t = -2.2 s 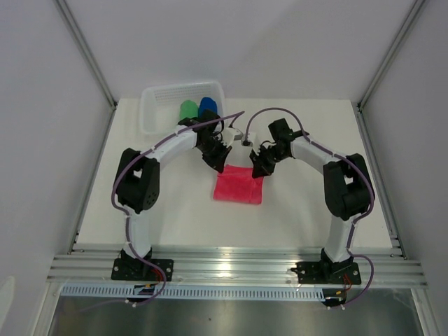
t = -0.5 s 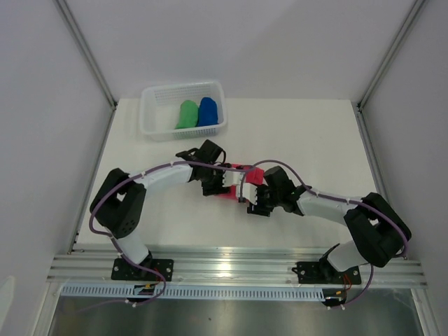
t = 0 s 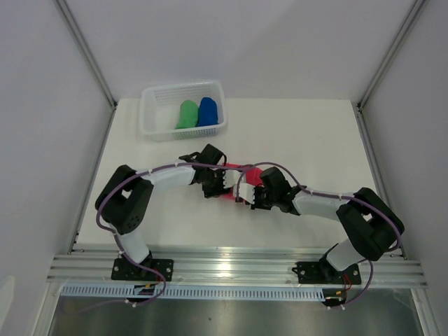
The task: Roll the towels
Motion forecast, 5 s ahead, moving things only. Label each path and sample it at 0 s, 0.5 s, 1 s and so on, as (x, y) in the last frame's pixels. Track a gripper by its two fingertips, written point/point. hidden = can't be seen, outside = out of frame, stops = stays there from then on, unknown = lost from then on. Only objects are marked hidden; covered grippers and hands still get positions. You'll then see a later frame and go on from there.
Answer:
red towel: (239, 183) (237, 190) (233, 204) (231, 203) (231, 202) (231, 202) (231, 202) (233, 205) (228, 203) stops
robot's left gripper: (218, 187)/(219, 197) (217, 204)/(217, 204) (212, 216)/(212, 216) (212, 214)/(212, 214) (212, 214)/(212, 214) (211, 213)/(211, 213) (211, 213)/(211, 213) (209, 211)/(211, 214) (207, 199)/(209, 204) (214, 191)/(215, 193) (214, 196)/(214, 196)
robot's right gripper: (254, 200)/(254, 200) (256, 201)/(256, 201) (253, 216)/(253, 209) (243, 219)/(245, 194) (242, 216)/(246, 191) (251, 194)/(259, 168) (237, 222)/(241, 201) (239, 212)/(239, 211) (235, 203)/(235, 203) (235, 206)/(235, 206) (238, 202)/(242, 197)

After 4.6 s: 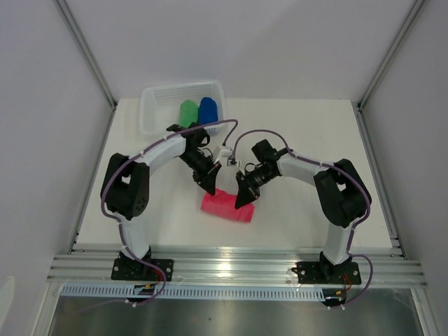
red towel: (227, 206) (227, 204) (227, 204) (226, 204) (225, 204) (226, 202) (227, 202) (231, 201) (239, 199) (244, 199) (243, 200)
robot's left gripper: (214, 194)/(214, 194) (213, 197)/(213, 197) (209, 201)/(209, 201) (209, 199)/(209, 199) (209, 199)/(209, 199) (207, 195)/(210, 197) (203, 171)/(207, 183) (218, 193)/(214, 215) (226, 181)/(223, 202) (229, 193)/(229, 193) (225, 189)/(221, 211)
robot's right gripper: (235, 207)/(235, 206) (240, 199)/(244, 194) (243, 207)/(247, 193) (233, 213)/(232, 195) (233, 216)/(231, 198) (235, 214)/(235, 199) (236, 212)/(238, 198) (240, 210)/(243, 196) (245, 209)/(250, 197) (251, 213)/(258, 199) (248, 211)/(256, 197)

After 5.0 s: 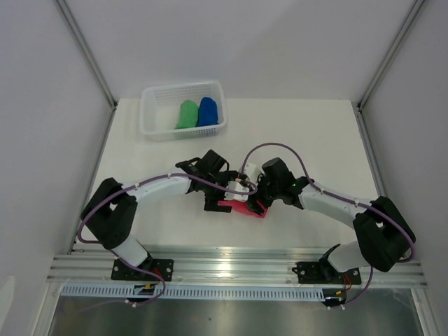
red towel: (243, 200) (243, 198) (244, 199) (244, 197) (244, 194) (244, 185) (224, 134) (163, 99) (165, 116) stops
robot's left gripper: (226, 187)/(222, 209) (210, 127)/(219, 152) (239, 183)/(232, 205) (242, 188)/(234, 208) (241, 186)/(236, 203) (239, 189)/(239, 191) (213, 121)/(215, 122) (160, 116)/(162, 116) (164, 129)/(166, 129) (160, 130)/(172, 129) (155, 117)/(172, 117)
robot's right gripper: (248, 209)/(255, 195) (261, 164)/(280, 147) (277, 160)/(298, 153) (281, 172)/(303, 165) (282, 173)/(303, 166) (281, 173)/(302, 166) (277, 166)/(298, 160) (262, 152)/(285, 146) (265, 146)/(289, 142) stops

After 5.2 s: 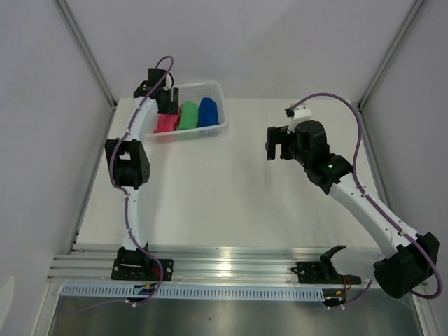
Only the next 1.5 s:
robot's left gripper: (157, 113)/(174, 114) (134, 108)/(154, 108) (93, 169)/(114, 164) (83, 173)/(105, 167)
robot's right gripper: (266, 145)/(291, 140) (288, 141)/(313, 144) (300, 130)/(324, 137) (300, 124)/(322, 134)

